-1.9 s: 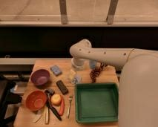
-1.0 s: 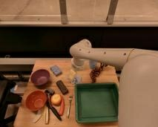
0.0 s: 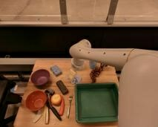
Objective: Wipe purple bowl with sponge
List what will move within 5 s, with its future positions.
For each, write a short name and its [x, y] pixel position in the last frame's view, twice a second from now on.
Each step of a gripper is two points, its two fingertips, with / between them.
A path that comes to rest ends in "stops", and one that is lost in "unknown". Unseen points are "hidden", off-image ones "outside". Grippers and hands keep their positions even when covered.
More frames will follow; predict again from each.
blue sponge: [56, 71] [56, 71] [56, 71] [56, 71] [56, 71] [56, 71] [56, 71] [57, 71] [57, 71] [58, 71] [59, 69]
robot's right gripper: [72, 78]/[82, 68] [66, 74]/[76, 64] [57, 70]/[66, 59] [58, 70]/[67, 59] [55, 71]/[63, 60] [56, 70]/[64, 60] [54, 71]/[63, 61] [53, 71]/[61, 62] [51, 73]/[59, 64] [54, 70]/[57, 67] [57, 66]/[57, 66]

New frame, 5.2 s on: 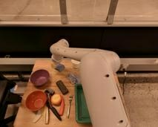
blue sponge: [60, 67] [53, 69] [46, 73] [44, 74] [44, 74] [41, 75] [40, 76] [41, 75] [41, 74] [41, 76] [44, 78]
robot's right gripper: [57, 64]/[57, 64] [49, 66]/[49, 65] [39, 71]/[40, 70] [39, 71]/[40, 70] [38, 71]/[38, 71] [35, 73]/[35, 72] [34, 75]/[34, 75] [36, 75]/[36, 75] [35, 73]/[35, 72] [35, 75]/[35, 74] [40, 75]/[40, 74]

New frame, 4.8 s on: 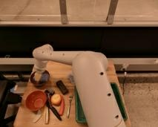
blue sponge: [44, 78] [44, 78] [43, 78] [43, 78] [40, 74] [41, 75] [44, 75] [45, 71] [41, 74] [43, 76] [41, 75]
robot's right gripper: [38, 76]/[39, 75] [38, 73]/[38, 72] [35, 75]/[35, 74] [37, 77]/[37, 76] [35, 72]/[35, 72] [35, 74]/[35, 73] [38, 76]/[38, 75] [40, 70]/[40, 69] [36, 73]/[36, 72] [36, 75]/[36, 74] [39, 71]/[39, 70]

